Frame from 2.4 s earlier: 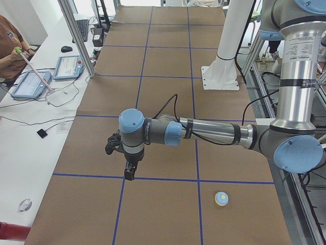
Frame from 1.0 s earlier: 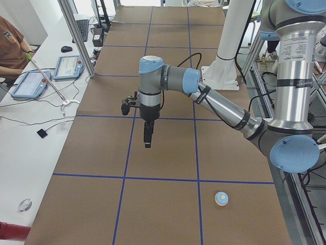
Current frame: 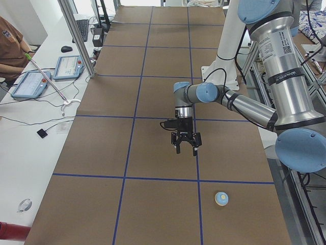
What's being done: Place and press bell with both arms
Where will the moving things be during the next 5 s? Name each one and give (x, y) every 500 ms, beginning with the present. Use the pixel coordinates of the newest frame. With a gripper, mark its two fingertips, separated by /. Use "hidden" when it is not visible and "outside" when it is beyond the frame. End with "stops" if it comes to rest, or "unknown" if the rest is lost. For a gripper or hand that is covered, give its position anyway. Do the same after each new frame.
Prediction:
small blue bell: (222, 199) (222, 199) (222, 199) (222, 199) (222, 199) (222, 199) (222, 199) (224, 200) (228, 203) (231, 205) (224, 191)
robot's left gripper: (192, 155)/(177, 153) (213, 170)/(195, 172) (227, 177)/(210, 182) (230, 183)/(214, 188) (229, 184)/(214, 190) (228, 190)/(211, 194) (229, 198)/(212, 203) (230, 200)/(214, 204) (231, 203)/(219, 206) (239, 208)/(226, 211) (243, 195)/(229, 198)

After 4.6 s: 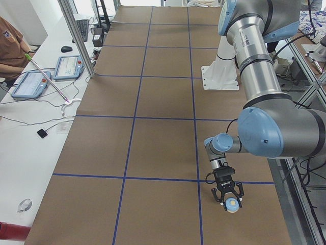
small blue bell: (232, 205) (222, 187) (205, 168) (172, 148) (153, 119) (134, 89) (139, 81) (143, 73) (145, 70) stops
robot's left gripper: (241, 207)/(227, 210) (241, 191)/(227, 195) (207, 168)/(194, 170) (159, 140)/(149, 140) (135, 109)/(129, 105) (133, 91)/(132, 85) (136, 77)/(138, 71) (141, 74)/(143, 68) (144, 71)/(147, 66) stops

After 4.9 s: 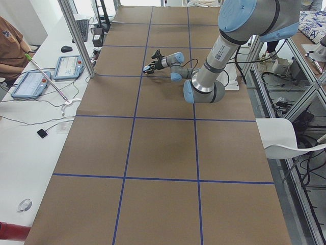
robot's left gripper: (144, 72)/(146, 67) (144, 73)/(146, 69) (144, 74)/(147, 68) (143, 68)/(147, 61) (130, 62)/(135, 55) (114, 75)/(120, 67) (103, 104)/(111, 95) (102, 124)/(111, 114) (106, 136)/(116, 125) (107, 139)/(117, 128) (107, 139)/(117, 128)
robot's right gripper: (166, 3)/outside (166, 3)/outside (166, 3)/outside (166, 3)/outside (164, 2)/outside (160, 1)/outside (151, 9)/(149, 5) (145, 23)/(147, 19) (144, 43)/(147, 37) (144, 56)/(147, 50) (147, 61)/(147, 61)

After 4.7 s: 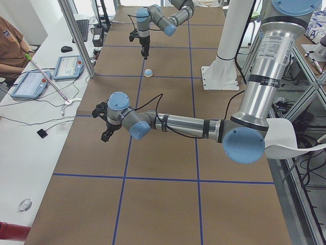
robot's left gripper: (107, 139)/(117, 128) (107, 140)/(117, 128) (107, 140)/(118, 128) (107, 140)/(118, 128) (107, 140)/(118, 128) (107, 140)/(118, 128) (107, 140)/(118, 128) (108, 141)/(118, 129) (109, 143)/(119, 131) (110, 160)/(121, 146) (117, 169)/(128, 154)
robot's right gripper: (146, 59)/(147, 55) (147, 63)/(147, 63) (148, 65)/(148, 65) (148, 68)/(148, 68) (149, 69)/(149, 69) (149, 70)/(149, 70) (148, 70)/(148, 70) (145, 62)/(145, 62) (147, 48)/(147, 45) (153, 29)/(151, 23) (161, 11)/(158, 6)

